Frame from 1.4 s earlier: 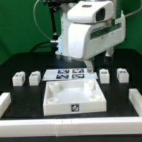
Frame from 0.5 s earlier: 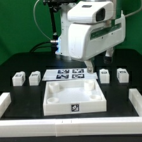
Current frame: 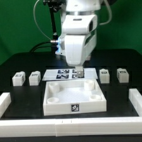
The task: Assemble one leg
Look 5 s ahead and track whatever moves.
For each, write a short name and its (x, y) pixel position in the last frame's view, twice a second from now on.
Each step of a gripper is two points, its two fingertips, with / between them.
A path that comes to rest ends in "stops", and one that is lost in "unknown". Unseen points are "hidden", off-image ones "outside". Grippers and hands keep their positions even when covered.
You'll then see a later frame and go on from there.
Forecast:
white square tabletop: (74, 97) (75, 96) (76, 95) (79, 96) (90, 101) (98, 104) (102, 105) (105, 105) stops
robot gripper: (80, 77)/(86, 67) (76, 80)/(79, 73) (71, 84)/(73, 79) (70, 87)/(70, 85) (82, 92)/(81, 90) (90, 96)/(90, 93) (94, 97)/(94, 94) (96, 97)/(96, 93) (96, 100)/(95, 90) (97, 99)/(95, 86) (104, 83)/(113, 73)

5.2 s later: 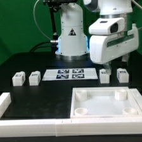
white table leg with tags: (123, 75) (123, 75) (123, 75) (123, 75) (123, 75) (123, 75) (125, 75) (125, 71) (122, 57) (124, 55) (126, 59)
robot gripper: (109, 75)/(124, 66) (110, 73)/(129, 67) (111, 72)/(134, 69) (112, 72)/(138, 71) (113, 75)/(138, 74) (115, 78)/(139, 77) (121, 78)/(131, 78) (120, 74)/(130, 74) (117, 59)/(130, 58) (119, 54)/(132, 52) (119, 55)/(134, 51)

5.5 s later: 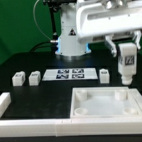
white table leg with tags: (127, 63) (128, 85) (132, 91) (131, 96) (131, 97) (131, 97) (131, 97) (131, 97) (131, 96) stops
robot gripper: (118, 55)/(136, 51) (119, 77)/(136, 73) (123, 83)/(140, 79) (123, 88)/(140, 84) (119, 90)/(141, 84) (116, 91)/(141, 83) (116, 86)/(141, 79) (117, 89)/(141, 83) (118, 92)/(141, 87) (120, 89)/(139, 89) (122, 88)/(138, 91)

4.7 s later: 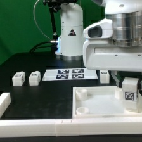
white table leg with tags: (130, 96) (130, 96) (130, 96) (131, 96) (132, 96) (132, 96) (132, 96) stops
robot gripper: (121, 88)/(139, 90) (122, 88)/(137, 92) (123, 89)/(137, 93) (124, 90)/(139, 92) (124, 91)/(140, 90) (123, 91)/(138, 93) (123, 89)/(135, 96) (121, 90)/(140, 97) (120, 92)/(141, 94) (122, 92)/(141, 93) (125, 92)/(136, 96)

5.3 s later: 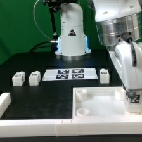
robot gripper: (127, 92)/(132, 99) (122, 92)/(139, 98) (122, 93)/(141, 97) (125, 94)/(141, 96) (126, 93)/(140, 99) (126, 92)/(139, 102) (120, 93)/(141, 101) (117, 97)/(141, 96) (121, 97)/(141, 96) (123, 94)/(135, 101) (121, 94)/(136, 100)

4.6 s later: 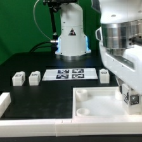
robot gripper: (123, 93)/(134, 102) (120, 95)/(137, 99) (118, 96)/(139, 97) (115, 98)/(141, 94) (120, 97)/(137, 97) (125, 95)/(132, 100) (128, 94)/(127, 102) (127, 92)/(126, 104) (123, 86)/(135, 104) (119, 90)/(141, 100) (122, 93)/(141, 99)

